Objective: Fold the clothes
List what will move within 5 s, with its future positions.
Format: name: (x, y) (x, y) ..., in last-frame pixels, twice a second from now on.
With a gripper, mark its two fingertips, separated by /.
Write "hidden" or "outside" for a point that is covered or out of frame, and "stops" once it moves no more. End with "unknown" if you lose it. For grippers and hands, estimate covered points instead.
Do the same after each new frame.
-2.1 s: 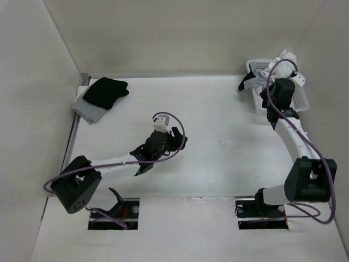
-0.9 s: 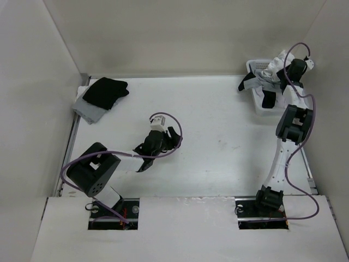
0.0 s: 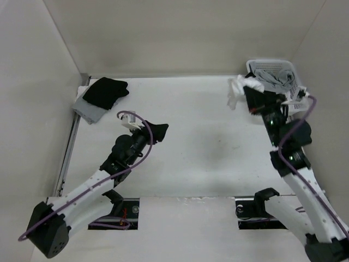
white tank top: (242, 89) (191, 151) (190, 152) (190, 152) (190, 152) (191, 152) (192, 154) (181, 164) (166, 170) stops
robot's left gripper: (158, 125)/(166, 124) (140, 130)/(149, 127) (172, 159)/(178, 160) (182, 162)/(188, 163) (186, 163)/(189, 163) (187, 154)/(188, 154) (182, 149)/(184, 149) (162, 123)/(164, 123) (144, 113)/(146, 113) (154, 118)/(156, 118) (148, 123)/(149, 122)
robot's right gripper: (246, 86)/(246, 86) (207, 129)/(210, 131) (213, 143)/(213, 143) (205, 154)/(207, 155) (205, 164)/(207, 165) (195, 172)/(198, 172) (192, 168)/(192, 168) (205, 150)/(205, 150) (205, 152)/(205, 152) (197, 160)/(202, 160) (168, 162)/(173, 161)

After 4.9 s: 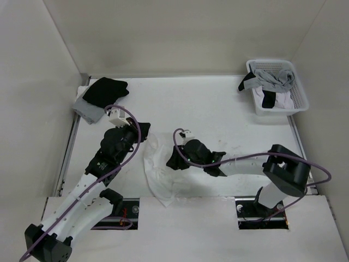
white tank top: (164, 170) (164, 170) (163, 170) (164, 158) (171, 164) (179, 146) stops
robot's left gripper: (148, 123)/(149, 123) (148, 124)/(149, 124) (143, 122)/(145, 121) (93, 108)/(95, 109) (127, 97)/(129, 97) (148, 85)/(155, 81) (138, 149)/(141, 147) (140, 171)/(144, 169) (143, 174)/(147, 171) (145, 170)/(146, 169) (140, 168)/(142, 167)
robot's right gripper: (167, 163)/(172, 162) (162, 164)/(166, 163) (169, 159)/(169, 159) (196, 156)/(196, 156) (201, 133)/(201, 133) (206, 109)/(210, 111) (206, 159)/(206, 159) (206, 164)/(208, 164) (207, 166)/(210, 167) (209, 169)/(213, 170) (212, 169)/(217, 171)

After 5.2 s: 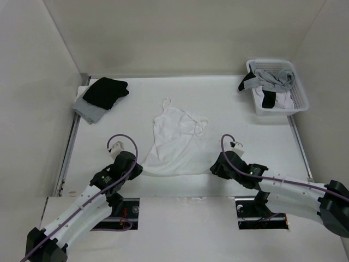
white tank top: (179, 144) (179, 144) (176, 140) (169, 134) (170, 137) (177, 121) (180, 110) (182, 148) (183, 144) (190, 130) (190, 131)
robot's left gripper: (140, 168)/(141, 167) (140, 167)/(141, 166) (139, 163)/(140, 162) (95, 100)/(96, 100) (129, 95)/(130, 94) (136, 68)/(137, 67) (137, 132)/(139, 131) (138, 154)/(139, 153) (150, 115)/(151, 114) (158, 96)/(163, 93) (146, 134)/(151, 130)
robot's right gripper: (211, 168)/(216, 170) (209, 165)/(212, 167) (210, 167)/(210, 167) (232, 116)/(232, 116) (221, 104)/(221, 104) (214, 77)/(214, 77) (210, 146)/(210, 146) (206, 183)/(206, 183) (221, 143)/(221, 143) (227, 117)/(229, 118) (220, 144)/(220, 144)

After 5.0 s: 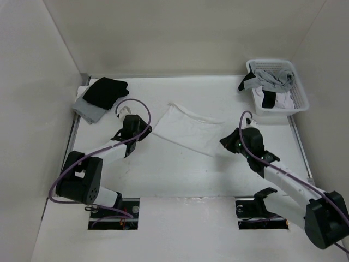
white tank top: (190, 131) (190, 131) (190, 131) (184, 139) (176, 153) (176, 154) (176, 140) (174, 143) (173, 146) (175, 146) (183, 147)
robot's left gripper: (146, 130)/(150, 126) (152, 132)/(154, 130) (151, 131)/(152, 130) (150, 130)/(151, 129) (123, 120)/(124, 119) (141, 128)/(142, 127) (146, 111)/(147, 110) (137, 137)/(138, 136) (135, 150)/(138, 147) (135, 145)/(138, 143) (144, 146)/(147, 144)
robot's right gripper: (221, 140)/(221, 140) (218, 156)/(221, 158) (213, 153)/(215, 155) (212, 152)/(212, 152) (220, 142)/(220, 142) (215, 134)/(215, 134) (212, 123)/(212, 123) (208, 149)/(208, 149) (206, 160)/(209, 161) (205, 152)/(207, 153) (219, 147)/(219, 147)

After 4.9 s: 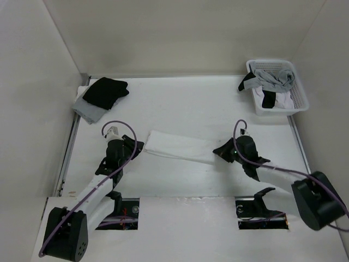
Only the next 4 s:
white tank top: (181, 147) (188, 146) (178, 146) stops
robot's left gripper: (139, 145)/(142, 142) (150, 147)/(154, 145) (148, 144)/(151, 142) (149, 146)/(152, 144) (145, 147)/(149, 145) (155, 143)/(158, 143) (160, 145)/(163, 144) (156, 147)/(159, 146) (140, 143)/(146, 141)
robot's right gripper: (213, 151)/(213, 151) (213, 137)/(213, 137) (172, 135)/(173, 135) (174, 141)/(174, 141) (222, 135)/(222, 135) (192, 139)/(192, 139) (170, 138)/(170, 138) (166, 134)/(166, 134) (185, 120)/(186, 121)

